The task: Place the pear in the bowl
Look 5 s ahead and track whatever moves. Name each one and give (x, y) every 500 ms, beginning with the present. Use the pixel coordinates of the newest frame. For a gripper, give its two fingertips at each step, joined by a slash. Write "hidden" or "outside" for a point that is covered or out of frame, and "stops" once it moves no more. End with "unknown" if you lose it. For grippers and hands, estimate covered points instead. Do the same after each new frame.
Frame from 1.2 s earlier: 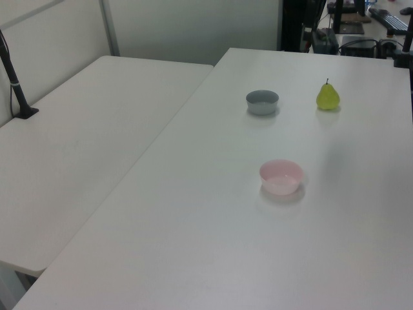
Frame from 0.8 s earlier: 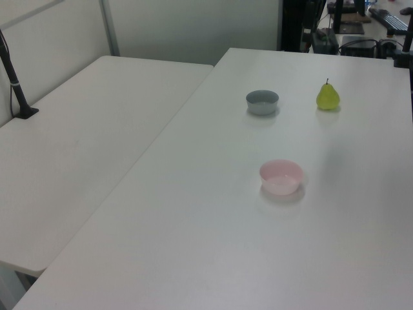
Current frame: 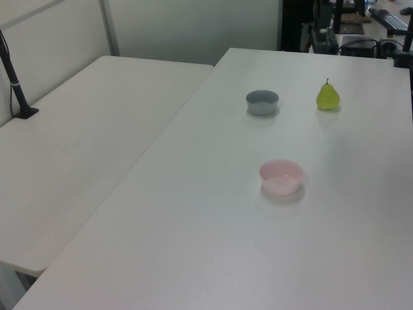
green pear: (328, 98) (328, 98) (328, 98) (328, 98) (328, 98) (325, 89) (322, 76) (321, 48) (303, 61) (286, 103) (276, 149)
gripper: (318, 31)/(322, 41) (337, 23)/(344, 33) (338, 50)/(340, 61) (333, 74)/(334, 86) (331, 88)/(332, 100) (330, 92)/(330, 101) (325, 76)/(325, 84) (329, 41)/(328, 48) (308, 55)/(305, 62) (290, 104)/(285, 113) (281, 150)/(276, 160)

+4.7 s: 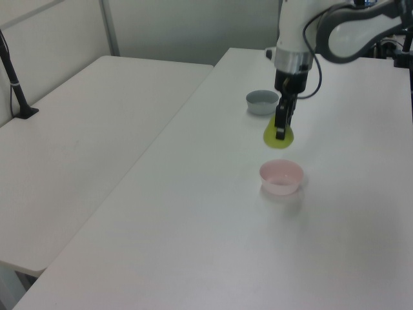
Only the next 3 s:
green pear: (278, 132) (274, 164) (275, 167) (283, 174) stops
gripper: (285, 130)/(280, 139) (281, 159)/(276, 170) (282, 163)/(277, 174) (284, 156)/(277, 173) (293, 123)/(286, 142) (303, 74)/(290, 88) (314, 43)/(302, 54)

